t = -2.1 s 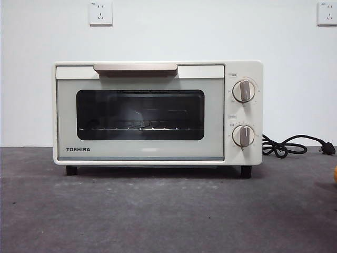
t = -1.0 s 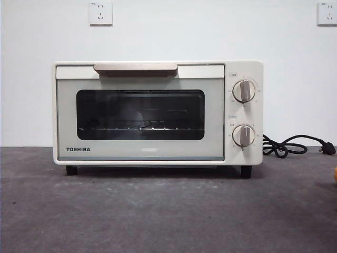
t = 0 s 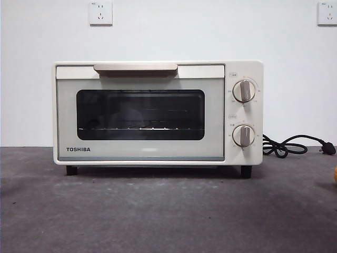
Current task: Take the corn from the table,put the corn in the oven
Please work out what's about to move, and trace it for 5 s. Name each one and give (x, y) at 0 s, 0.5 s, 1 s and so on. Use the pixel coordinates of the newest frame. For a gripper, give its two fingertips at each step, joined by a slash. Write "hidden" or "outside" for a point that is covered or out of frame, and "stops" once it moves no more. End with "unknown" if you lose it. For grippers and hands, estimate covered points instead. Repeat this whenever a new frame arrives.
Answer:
yellow corn cob: (335, 174) (335, 174) (335, 174) (335, 174) (335, 174) (335, 174) (335, 174) (335, 174) (335, 175) (335, 162) (334, 109)

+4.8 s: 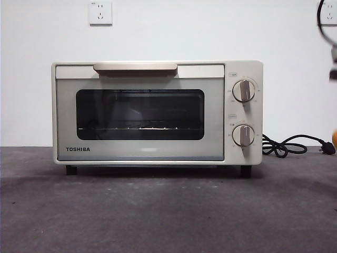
yellow corn cob: (335, 139) (332, 60) hidden hidden hidden hidden hidden hidden hidden hidden (117, 4)
oven door with glass window: (140, 113) (140, 113) (140, 113) (140, 113) (140, 113) (139, 112) (134, 116) (121, 153) (126, 174) stops
left gripper: outside outside outside (130, 53)/(134, 51) (128, 62)/(133, 60) (126, 65)/(131, 64) (113, 84)/(118, 81) (116, 88)/(121, 86) (115, 1)/(119, 0) outside outside

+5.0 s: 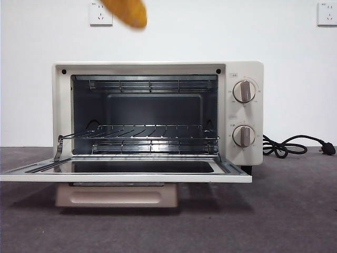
yellow corn cob: (117, 4) (98, 67) (112, 101) (131, 106) (148, 110) (149, 117) (149, 120) stops
right gripper: outside (98, 78)/(116, 62) (110, 110)/(125, 92) (126, 115)/(139, 96) (144, 121)/(159, 99) (143, 129)/(168, 96) (140, 123)/(169, 87) (150, 87)/(178, 57) outside outside outside

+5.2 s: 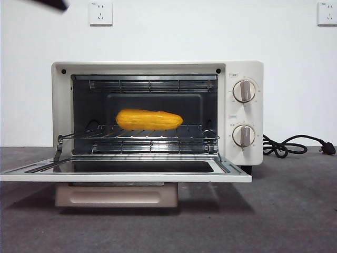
oven door with glass window: (126, 174) (126, 174) (126, 174) (126, 174) (127, 171) (134, 143) (141, 113) stops
left gripper: (63, 11)/(67, 7) (6, 81)/(11, 77) outside (22, 180)/(26, 177) (26, 181)/(30, 177) (38, 136)/(42, 132) (54, 74)/(57, 71) (55, 63)/(58, 60) (55, 63)/(58, 60) (44, 38)/(47, 36) (28, 1)/(32, 0)

